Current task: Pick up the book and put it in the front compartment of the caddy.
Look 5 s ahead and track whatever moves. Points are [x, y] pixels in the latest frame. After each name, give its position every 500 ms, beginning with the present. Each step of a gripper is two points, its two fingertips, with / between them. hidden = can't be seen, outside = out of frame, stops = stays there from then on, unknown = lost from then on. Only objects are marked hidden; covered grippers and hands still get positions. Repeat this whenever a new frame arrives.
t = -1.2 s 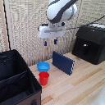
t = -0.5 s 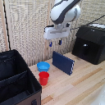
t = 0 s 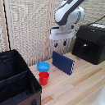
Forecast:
dark blue book: [63, 63] [63, 63] [63, 63] [63, 63] [63, 63] [62, 63] [63, 60] [65, 51] [66, 42] [63, 38] [57, 38]
gripper: [65, 45]/[57, 47] [68, 49]/[60, 50] [66, 53]/[58, 55] [65, 58]/[58, 59] [65, 59]/[57, 61] [64, 57]/[59, 58] [64, 54]/[62, 55] [67, 45]/[64, 45] [69, 35]/[66, 35] [66, 30]/[64, 30] [61, 30]/[59, 30]

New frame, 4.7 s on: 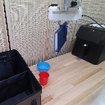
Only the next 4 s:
dark blue book: [61, 38] [54, 38] [48, 35] [41, 39] [34, 46] [27, 55] [20, 67] [11, 77] [11, 78]
gripper: [64, 30]/[62, 30] [59, 30]/[56, 30] [54, 28]/[51, 27] [47, 30]/[45, 29] [41, 34]/[39, 33] [36, 42]/[33, 41] [30, 51]/[27, 50] [19, 62]/[16, 61] [21, 65]/[18, 64]

